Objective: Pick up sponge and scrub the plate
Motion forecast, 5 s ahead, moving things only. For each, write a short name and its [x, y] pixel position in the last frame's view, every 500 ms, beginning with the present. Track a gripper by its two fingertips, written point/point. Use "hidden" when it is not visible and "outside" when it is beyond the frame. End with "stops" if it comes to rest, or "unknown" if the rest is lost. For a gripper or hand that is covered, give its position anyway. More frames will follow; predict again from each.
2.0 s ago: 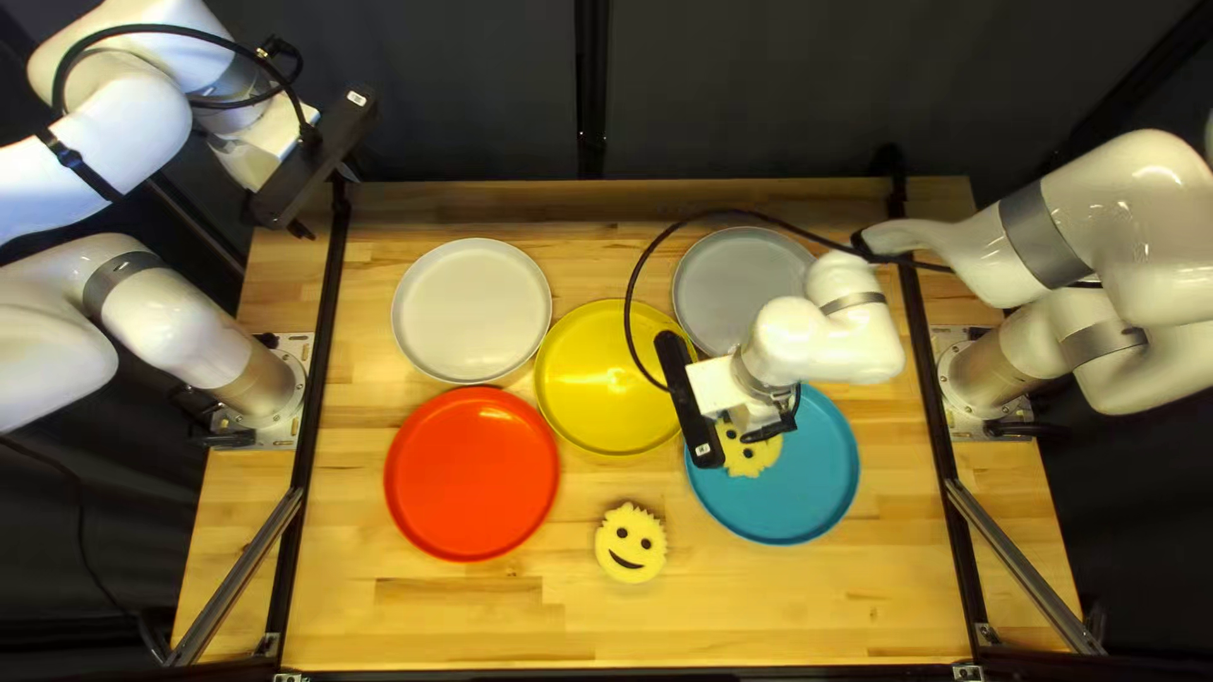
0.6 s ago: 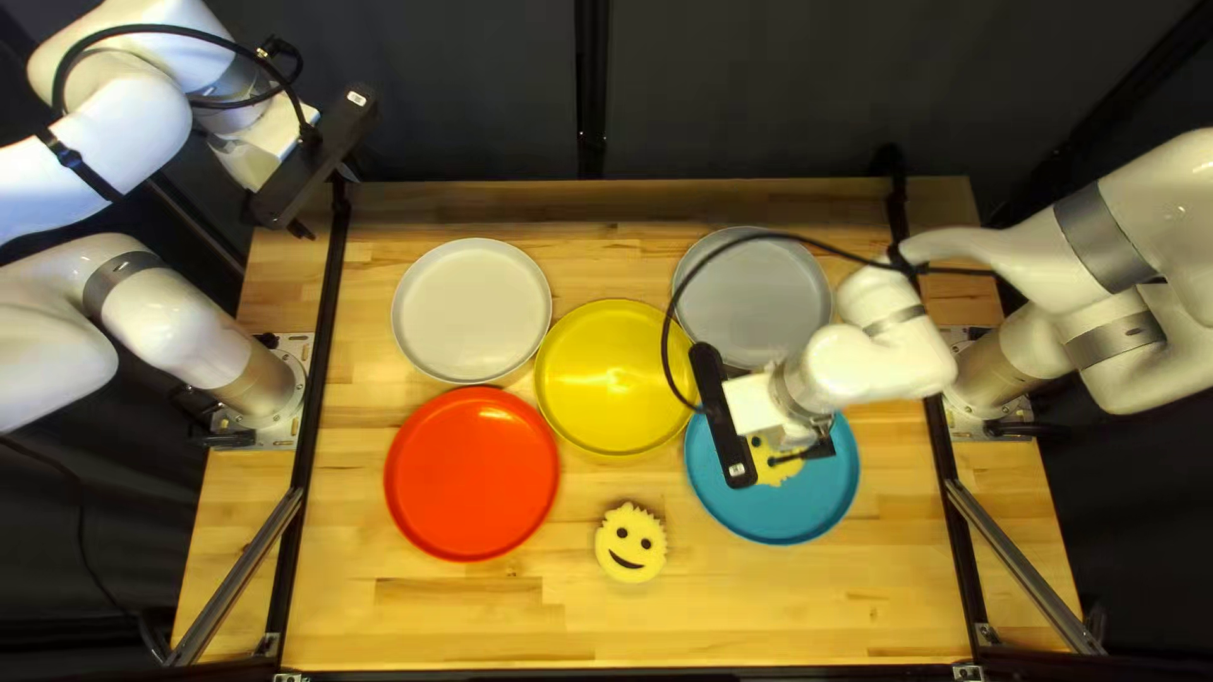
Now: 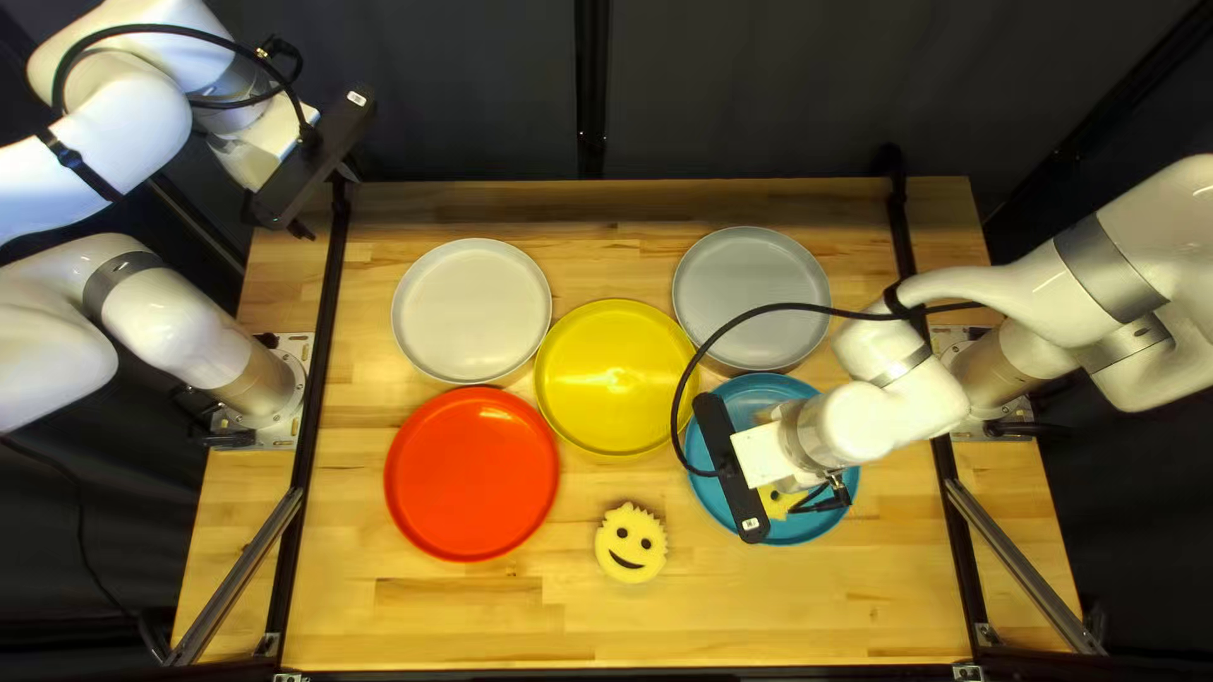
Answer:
yellow and green smiley sponge: [779, 489] [781, 438] [789, 456] [795, 467] [795, 465] [788, 456] [787, 434] [802, 453] [790, 425] [800, 449] [802, 457]
robot's right gripper: [763, 454]/[763, 454] [764, 401]/[764, 401] [771, 405]/[771, 405] [787, 440]/[787, 440] [786, 438]/[786, 438] [776, 428]/[776, 428] [772, 400]/[772, 400] [792, 430]/[792, 430] [773, 396]/[773, 396] [782, 416]/[782, 416] [795, 437]/[795, 437]

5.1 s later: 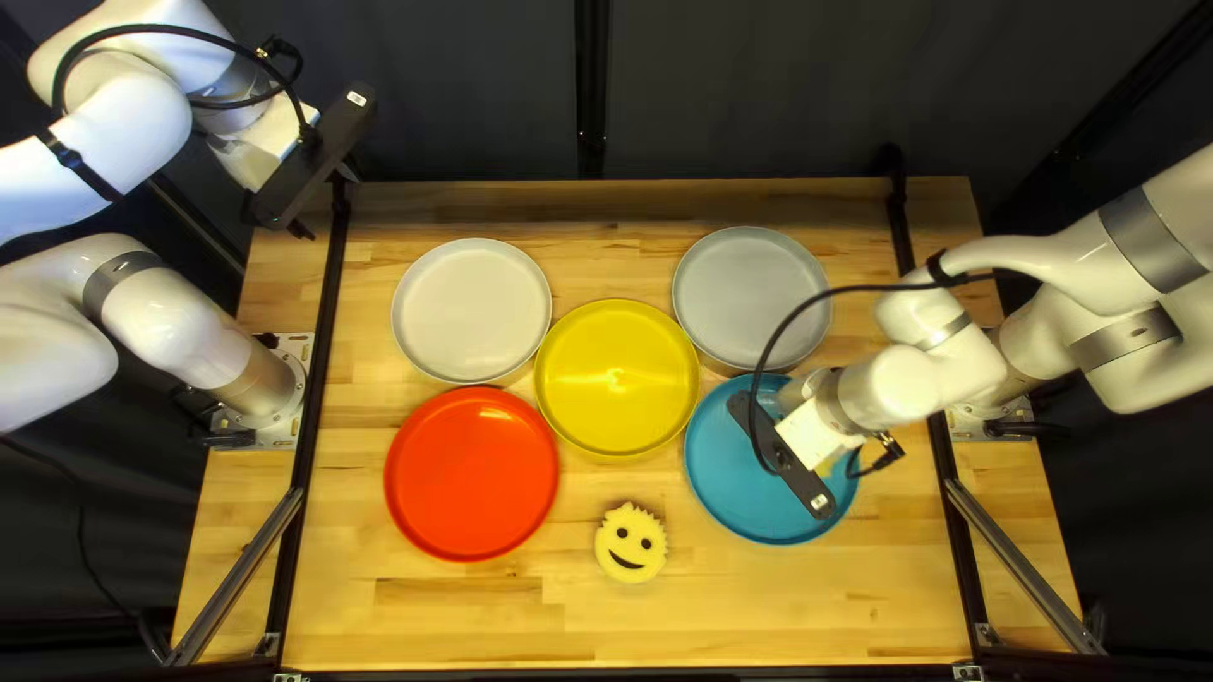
yellow and green smiley sponge: [802, 457] [793, 425] [805, 451] [797, 446] [787, 438] [797, 469] [768, 453] [768, 433] [747, 455] [756, 445] [752, 429]
robot's right gripper: [789, 422]/[789, 422] [770, 397]/[770, 397] [799, 430]/[799, 430] [778, 420]/[778, 420] [762, 388]/[762, 388] [780, 443]/[780, 443] [758, 424]/[758, 424] [753, 400]/[753, 400] [728, 426]/[728, 426] [746, 394]/[746, 394] [741, 439]/[741, 439]

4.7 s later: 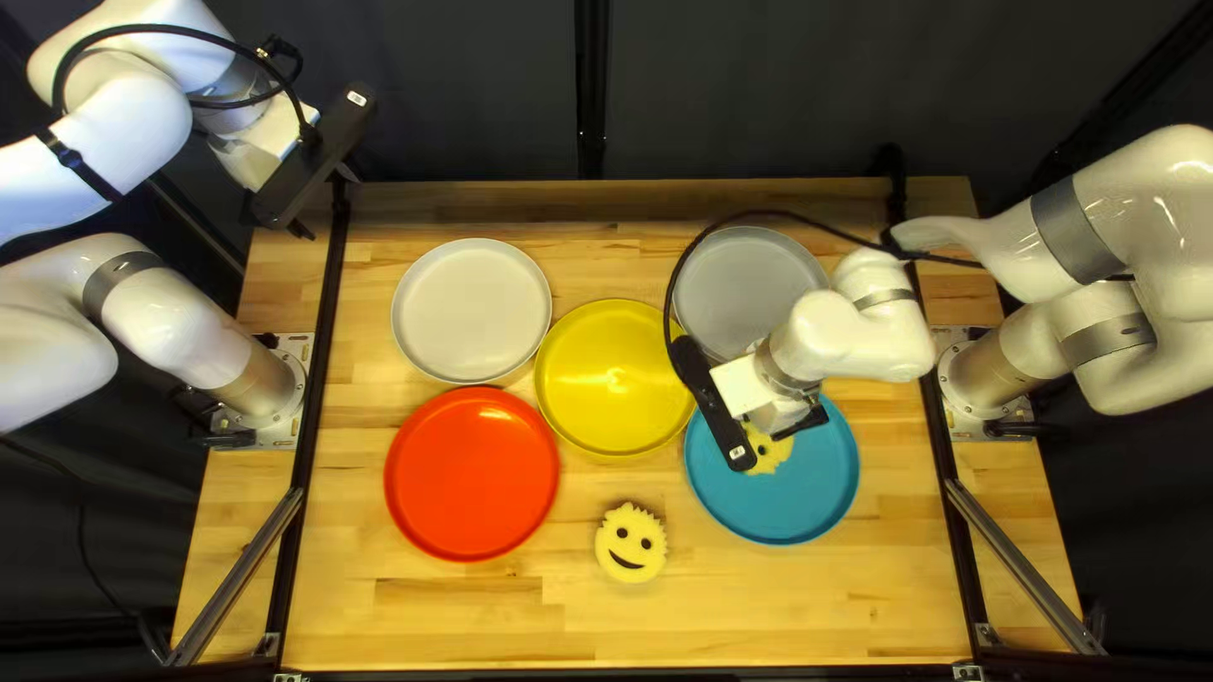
yellow and green smiley sponge: [760, 441] [746, 419] [731, 396] [721, 387] [671, 376] [645, 369] [636, 370] [631, 366] [636, 354] [647, 363] [637, 364]
robot's right gripper: [746, 408]/[746, 408] [740, 439]/[740, 439] [718, 362]/[718, 362] [718, 356]/[718, 356] [668, 342]/[668, 342] [637, 334]/[637, 334] [635, 328]/[635, 328] [622, 347]/[622, 347] [626, 310]/[626, 310] [639, 332]/[639, 332] [630, 345]/[630, 345]

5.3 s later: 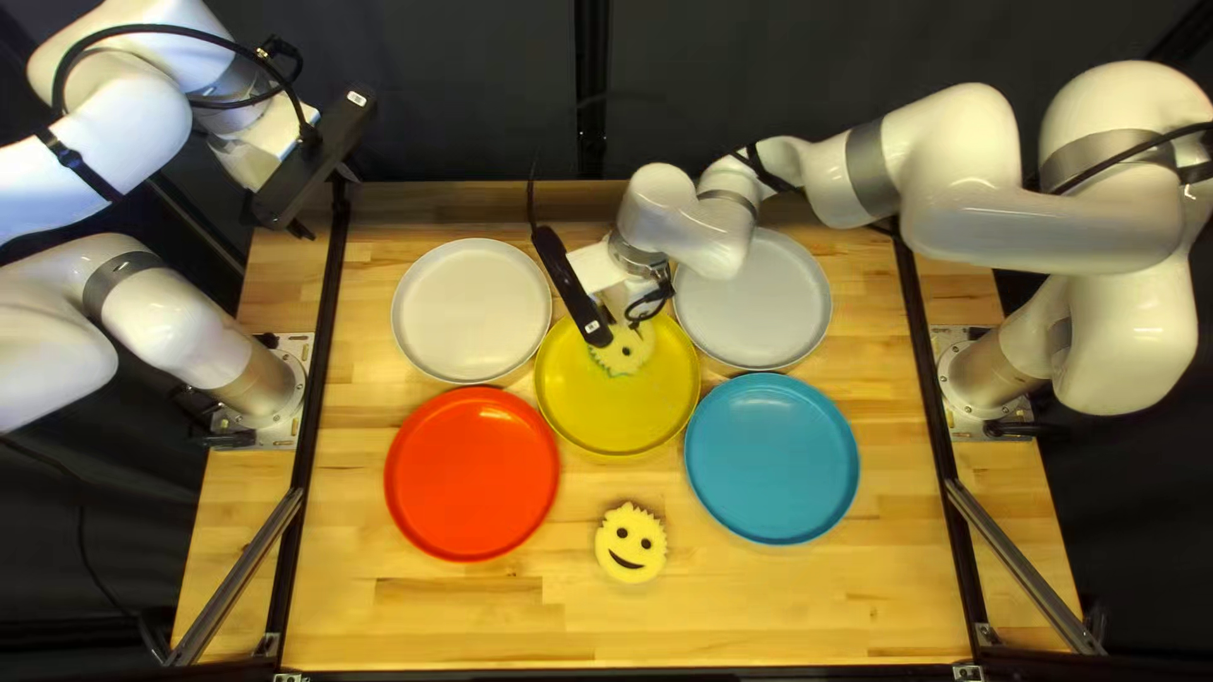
yellow and green smiley sponge: [620, 345] [605, 365] [589, 369] [588, 374] [586, 380] [591, 383] [599, 386] [604, 371] [608, 347] [614, 379] [626, 358]
robot's right gripper: [613, 315]/[613, 315] [599, 331]/[599, 331] [583, 337]/[583, 337] [591, 320]/[591, 320] [582, 346]/[582, 346] [590, 315]/[590, 315] [596, 347]/[596, 347] [599, 336]/[599, 336] [601, 308]/[601, 308] [606, 356]/[606, 356] [616, 315]/[616, 315]

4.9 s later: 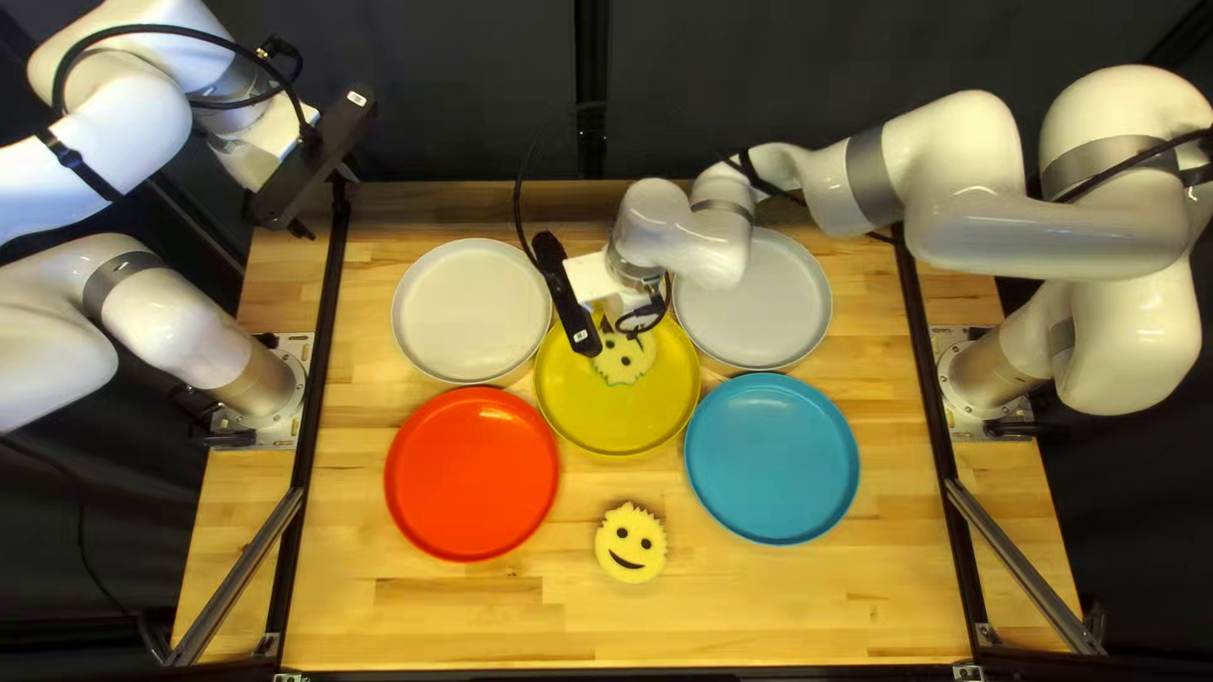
yellow and green smiley sponge: [624, 354] [639, 379] [644, 376] [644, 362] [646, 370] [633, 358] [619, 352] [614, 375] [611, 337] [618, 288] [625, 243]
robot's right gripper: [615, 323]/[615, 323] [622, 335]/[622, 335] [634, 354]/[634, 354] [627, 321]/[627, 321] [640, 355]/[640, 355] [617, 329]/[617, 329] [612, 315]/[612, 315] [602, 354]/[602, 354] [608, 309]/[608, 309] [626, 230]/[624, 222] [659, 225]/[655, 176]

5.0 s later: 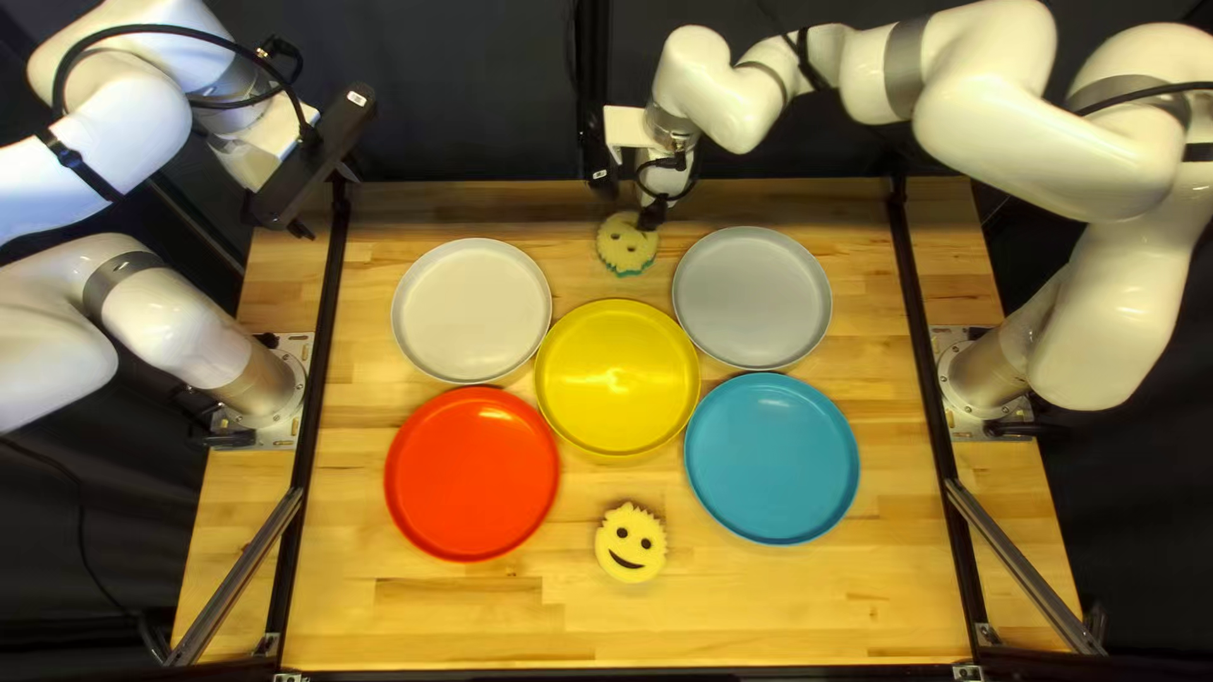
robot's left gripper: [348, 178]/[302, 232] [348, 178]/[302, 232] [348, 178]/[302, 232] [348, 178]/[302, 232] [361, 190]/[315, 243] [484, 308]/[429, 360] [516, 346]/[462, 397] [582, 441]/[525, 490] [595, 468]/[539, 517] [631, 542]/[575, 588] [627, 545]/[574, 587]
robot's right gripper: [653, 226]/[648, 177] [780, 176]/[776, 123] [926, 119]/[924, 63] [969, 119]/[969, 62] stops

